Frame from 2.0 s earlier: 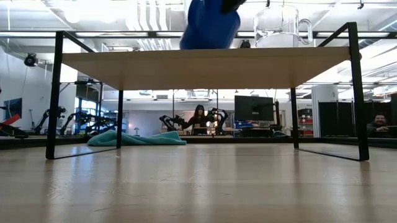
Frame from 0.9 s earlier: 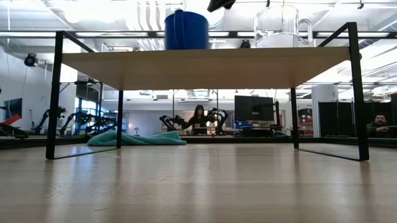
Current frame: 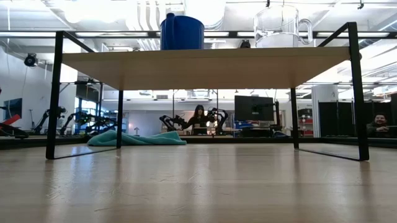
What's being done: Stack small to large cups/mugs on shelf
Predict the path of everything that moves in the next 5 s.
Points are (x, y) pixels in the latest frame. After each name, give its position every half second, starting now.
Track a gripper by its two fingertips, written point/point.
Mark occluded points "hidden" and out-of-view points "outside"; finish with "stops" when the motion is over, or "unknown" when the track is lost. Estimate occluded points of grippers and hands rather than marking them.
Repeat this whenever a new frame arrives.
blue mug: (182, 40) (182, 40) (182, 40) (182, 40) (182, 40) (185, 39) (190, 39) (210, 37) (221, 36) stops
robot's left gripper: outside outside outside outside (138, 2)/outside (151, 26)/(152, 22) (158, 35)/(160, 29) (183, 23)/(183, 15) outside outside outside

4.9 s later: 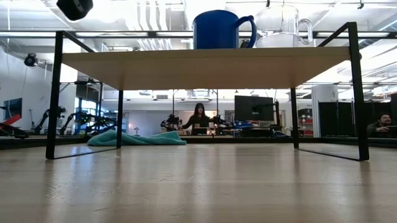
light gray cup: hidden hidden hidden hidden hidden hidden hidden (0, 9) (27, 0) (92, 4) (131, 12)
robot's left gripper: outside outside outside outside outside outside outside outside outside outside (125, 2)/(125, 2)

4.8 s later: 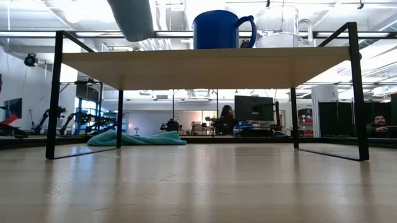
light gray cup: (130, 10) (132, 15) (134, 20) (132, 26) (128, 28) (127, 28) (128, 28) (132, 30) stops
robot's left gripper: outside (130, 8)/(130, 8) (137, 23)/(137, 23) (136, 25)/(136, 25) (132, 33)/(132, 33) (132, 33)/(132, 33) (132, 33)/(132, 32) (134, 33)/(133, 29) (142, 12)/(141, 7) outside outside

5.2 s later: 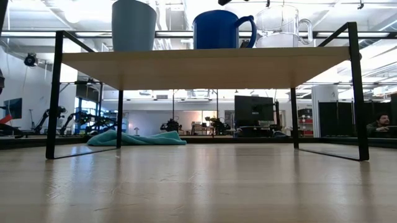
blue mug: (220, 36) (220, 36) (220, 36) (224, 35) (222, 32) (211, 23) (205, 27) (206, 31) stops
robot's right gripper: outside/(220, 2) (224, 7)/(222, 13) (220, 10)/(219, 13) (222, 18)/(221, 21) (222, 19)/(221, 19) (216, 1)/(216, 1) (208, 5)/(207, 6) (207, 4)/(205, 7) outside outside outside

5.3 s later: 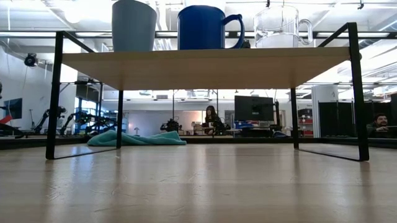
robot's left gripper: outside outside outside outside outside (78, 5)/outside (84, 15)/(79, 9) (82, 18)/(76, 12) stops
robot's right gripper: outside outside outside outside (336, 5)/(332, 11) (338, 2)/(333, 7) (338, 3)/(333, 8) (329, 16)/(325, 21) (323, 28)/(320, 33) stops

